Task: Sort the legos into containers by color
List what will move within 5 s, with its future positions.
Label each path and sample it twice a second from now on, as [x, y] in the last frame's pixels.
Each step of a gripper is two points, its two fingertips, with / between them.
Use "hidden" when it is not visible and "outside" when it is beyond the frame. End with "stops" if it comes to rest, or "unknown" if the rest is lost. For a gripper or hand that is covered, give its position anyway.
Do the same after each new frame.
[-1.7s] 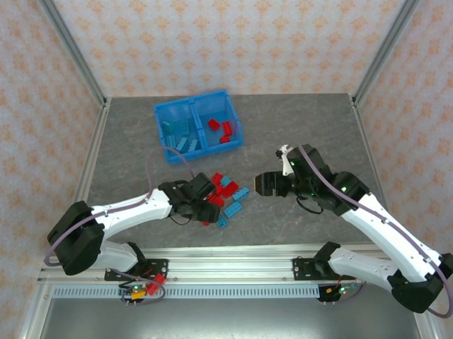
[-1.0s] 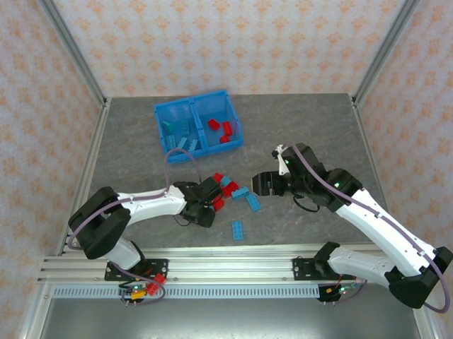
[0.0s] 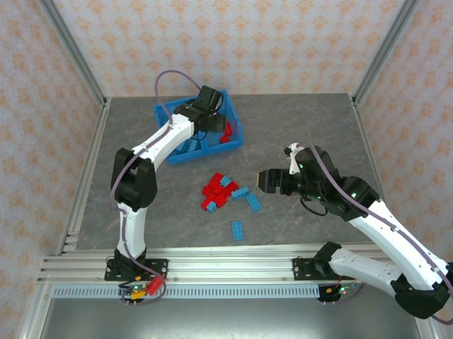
long blue lego brick: [253, 202] [253, 202] [253, 202] [253, 202] hidden hidden hidden hidden hidden [178, 150] [178, 150]
left gripper: [220, 132]/[221, 121] [225, 126]/[225, 113] [229, 119]/[229, 104] [228, 153]/[221, 129] [209, 216]/[205, 186] [187, 230]/[181, 205] [169, 212]/[152, 192] [150, 193]/[123, 180] [175, 198]/[160, 184] [211, 208]/[214, 193] [212, 203]/[216, 189]
right gripper: [258, 186]/[258, 174] [258, 186]/[258, 173] [258, 186]/[258, 173] [254, 199]/[253, 186] [250, 208]/[248, 196] [233, 196]/[230, 185] [206, 176]/[204, 165] [179, 155]/[177, 145] [212, 169]/[211, 158] [260, 191]/[260, 179] [259, 194]/[259, 182]

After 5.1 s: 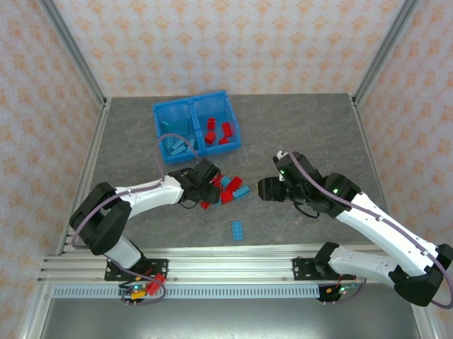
small blue lego brick: [216, 202] [224, 215] stops
long red lego brick: [206, 201] [205, 205] [203, 209] hidden hidden hidden [214, 135] stops
left gripper: [212, 202]/[216, 189] [209, 205]/[213, 191] [206, 210]/[208, 198] [211, 160]/[212, 148] [218, 126]/[219, 114] [231, 154]/[234, 141] [243, 182]/[250, 168] [246, 198]/[252, 184] [244, 200]/[250, 190] [209, 144]/[210, 134] [188, 131]/[189, 120]
right gripper: [258, 195]/[258, 182] [258, 194]/[258, 181] [258, 194]/[258, 181] [253, 192]/[253, 179] [258, 189]/[258, 177] [267, 191]/[269, 178] [276, 192]/[279, 180] [280, 197]/[284, 185] stops

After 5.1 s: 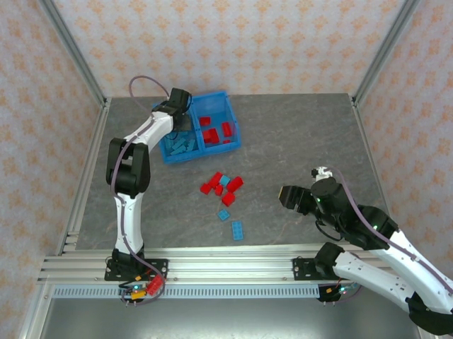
long red lego brick: [234, 184] [234, 184] [234, 184] [234, 184] hidden hidden hidden hidden [217, 124] stops
left gripper: [185, 131]/[186, 120] [186, 124]/[185, 108] [231, 173]/[234, 158] [241, 193]/[247, 181] [239, 195]/[245, 185] [232, 166]/[237, 156] [226, 137]/[229, 127] [227, 125]/[230, 112] [230, 159]/[234, 145] [230, 188]/[236, 177] [231, 193]/[237, 184]
right gripper: [279, 198]/[282, 186] [273, 196]/[276, 184] [264, 195]/[267, 182] [268, 195]/[271, 182] [269, 196]/[272, 184] [271, 197]/[274, 185] [272, 198]/[275, 185] [270, 197]/[274, 185] [263, 197]/[265, 184] stops

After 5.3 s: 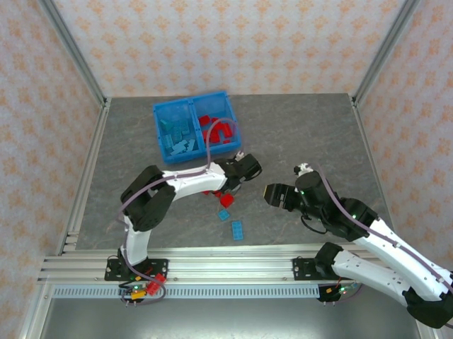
small blue lego brick: [224, 215] [224, 215] [224, 215] [224, 215] [220, 219] [217, 223] stops
left gripper: [232, 193]/[238, 184] [199, 143]/[201, 134] [185, 126]/[186, 116] [192, 131]/[179, 120] [196, 180]/[180, 160] [195, 228]/[186, 197] [196, 226]/[189, 197] [197, 228]/[191, 197] [194, 192]/[179, 170] [203, 188]/[192, 169] [216, 194]/[213, 178]
right gripper: [264, 197]/[267, 185] [260, 201]/[263, 188] [261, 202]/[264, 190] [248, 202]/[248, 189] [225, 207]/[222, 195] [216, 213]/[211, 202] [226, 215]/[221, 204] [219, 197]/[215, 186] [212, 149]/[210, 139] [231, 155]/[230, 144] [255, 177]/[256, 164]

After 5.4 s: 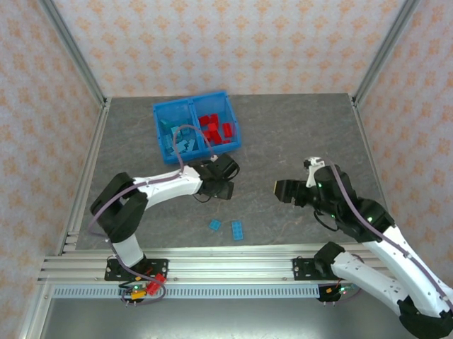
left gripper: [226, 198]/[229, 185] [227, 167]/[229, 156] [228, 136]/[229, 127] [224, 124]/[226, 113] [223, 124]/[224, 110] [219, 147]/[220, 132] [213, 173]/[216, 161] [210, 188]/[214, 177] [216, 156]/[218, 144] [222, 124]/[223, 112] [222, 167]/[224, 155]
right gripper: [275, 194]/[276, 181] [271, 197]/[273, 184] [268, 201]/[269, 187] [271, 202]/[273, 189] [269, 199]/[271, 186] [265, 199]/[267, 186] [262, 200]/[264, 187] [260, 201]/[261, 188] [261, 199]/[263, 186] stops

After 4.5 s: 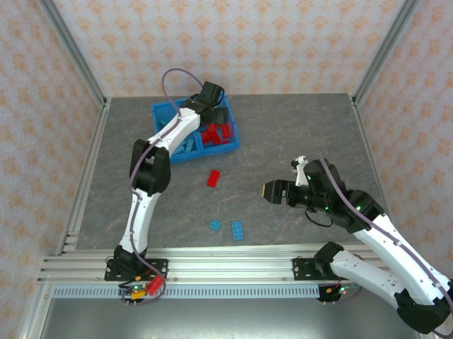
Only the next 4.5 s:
small blue lego brick: [214, 225] hidden hidden hidden hidden hidden hidden [173, 128] stops
left gripper: [222, 124]/[223, 112] [222, 167]/[224, 155] [222, 210]/[226, 199] [217, 222]/[221, 212] [198, 174]/[200, 163] [183, 131]/[182, 119] [190, 131]/[188, 116] [216, 214]/[211, 183] [208, 228]/[203, 197] [201, 239]/[196, 208]
right gripper: [263, 197]/[264, 184] [260, 197]/[261, 184] [257, 197]/[258, 184] [255, 196]/[256, 183] [255, 194]/[256, 182] [258, 193]/[259, 180] [256, 198]/[256, 186] [231, 222]/[229, 209] [232, 222]/[236, 215] [232, 222]/[241, 220]

